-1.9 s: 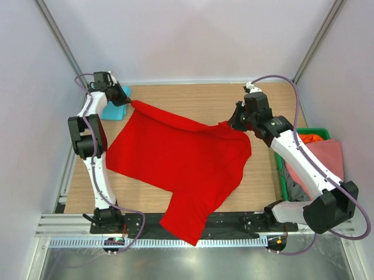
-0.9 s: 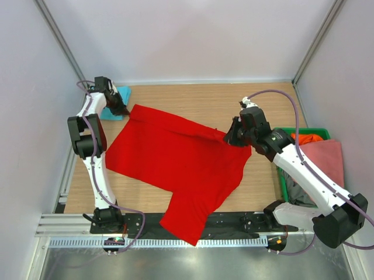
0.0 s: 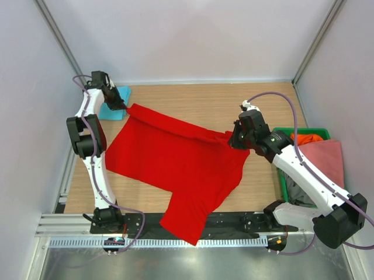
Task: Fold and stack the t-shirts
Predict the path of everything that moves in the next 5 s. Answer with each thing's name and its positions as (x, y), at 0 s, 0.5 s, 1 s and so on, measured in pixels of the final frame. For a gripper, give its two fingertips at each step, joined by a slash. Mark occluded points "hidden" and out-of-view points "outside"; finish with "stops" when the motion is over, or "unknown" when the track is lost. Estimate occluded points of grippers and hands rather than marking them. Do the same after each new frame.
robot's left gripper: (126, 108)/(126, 108) (128, 117)/(128, 117) (128, 118)/(128, 118) (124, 119)/(128, 116) (143, 107)/(145, 106) (145, 112)/(147, 110) (145, 112)/(146, 110) (145, 112)/(146, 110) (144, 110)/(149, 107) (213, 142)/(221, 142) (220, 156)/(226, 158)
robot's right gripper: (229, 142)/(229, 142) (228, 148)/(228, 148) (228, 153)/(228, 153) (230, 166)/(240, 168) (235, 132)/(244, 142) (239, 130)/(243, 139) (242, 139)/(244, 142) (249, 140)/(249, 140) (249, 137)/(257, 143) (248, 134)/(261, 142) (246, 146)/(259, 154)

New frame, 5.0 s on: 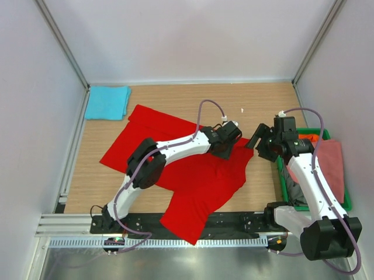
robot's left gripper: (220, 156)/(226, 158) (220, 160)/(220, 160) (212, 160)/(212, 160) (203, 159)/(203, 159) (200, 160)/(200, 160) (198, 161)/(198, 161) (194, 165)/(194, 165) (196, 166)/(196, 166) (195, 166)/(195, 166) (195, 168)/(197, 167) (185, 170)/(194, 169)
robot's right gripper: (246, 147)/(259, 154) (243, 148)/(256, 155) (239, 149)/(247, 154) (233, 146)/(241, 152) (229, 164)/(235, 168) (233, 150)/(236, 152) (236, 148)/(237, 150) (243, 139)/(246, 141) (246, 143)/(249, 145) (250, 142)/(255, 145) (218, 161)/(227, 167)

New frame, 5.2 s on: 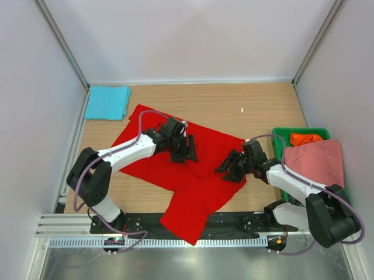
red t-shirt: (183, 164) (183, 164) (183, 164) (183, 163) (185, 164) (187, 164) (190, 165) (197, 167) (197, 167) (197, 163) (198, 159)
robot's left gripper: (186, 162)/(197, 160) (186, 155)/(197, 155) (190, 159)/(194, 159) (191, 158)/(191, 158) (189, 158)/(193, 157) (170, 157)/(175, 156) (183, 163)/(187, 162) (180, 151)/(187, 149) (152, 146)/(158, 144) (148, 144)/(153, 142) (146, 138)/(153, 136)
robot's right gripper: (215, 171)/(222, 177) (208, 173)/(212, 179) (207, 175)/(212, 181) (207, 174)/(212, 180) (222, 168)/(232, 176) (239, 158)/(247, 164) (237, 133)/(246, 136) (236, 127)/(252, 130) (245, 135)/(246, 136) (250, 141)/(251, 142) (251, 134)/(261, 138)

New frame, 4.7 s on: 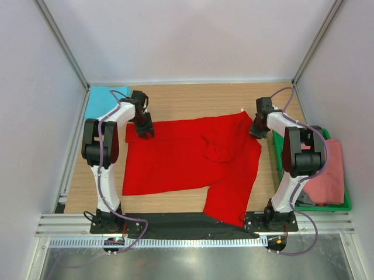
robot's left gripper: (148, 139)/(153, 137) (171, 131)/(180, 129) (202, 150)/(210, 149) (198, 149)/(206, 148) (199, 142)/(207, 142) (195, 148)/(201, 147) (188, 148)/(194, 147) (186, 147)/(192, 146) (189, 146)/(195, 144) (203, 148)/(211, 147) (207, 150)/(215, 149)
robot's right gripper: (253, 137)/(254, 138) (241, 131)/(252, 137) (227, 155)/(233, 161) (222, 151)/(227, 156) (222, 132)/(228, 137) (211, 129)/(220, 136) (214, 135)/(220, 139) (213, 141)/(218, 144) (215, 141)/(215, 141) (223, 142)/(223, 142) (223, 144)/(223, 144)

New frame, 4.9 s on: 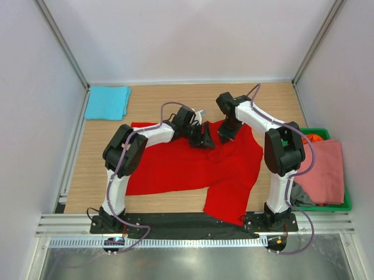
robot's left gripper: (207, 149)/(215, 148) (213, 154)/(219, 153) (215, 154)/(219, 153) (214, 154)/(219, 154) (215, 157)/(216, 156) (212, 156)/(212, 156) (209, 158)/(209, 158) (208, 158)/(208, 158) (205, 161)/(205, 161) (196, 155)/(201, 154) (162, 128)/(164, 126)
robot's right gripper: (223, 144)/(223, 144) (222, 146)/(224, 147) (225, 146)/(226, 147) (224, 148)/(225, 149) (227, 149)/(227, 149) (233, 148)/(233, 148) (234, 163)/(234, 163) (234, 157)/(234, 157) (234, 171)/(234, 171) (239, 136)/(251, 143) (242, 123)/(254, 128)

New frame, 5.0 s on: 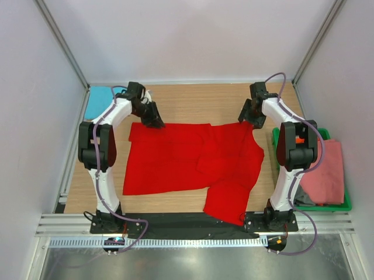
red t-shirt: (200, 164) (200, 163) (202, 158) (205, 151) stops
robot's left gripper: (162, 128)/(165, 126) (154, 132)/(157, 130) (152, 132)/(154, 130) (149, 126)/(154, 122) (158, 127)/(161, 124) (159, 132)/(162, 129) (157, 135)/(161, 133) (156, 130)/(160, 128) (156, 127)/(160, 124) (156, 126)/(160, 124) (155, 130)/(158, 127)
robot's right gripper: (242, 123)/(253, 128) (244, 124)/(253, 127) (254, 117)/(254, 117) (249, 105)/(259, 108) (255, 109)/(256, 109) (253, 113)/(253, 113) (262, 118)/(262, 118) (260, 107)/(267, 110) (249, 105)/(254, 107) (249, 109)/(251, 110) (251, 105)/(251, 105)

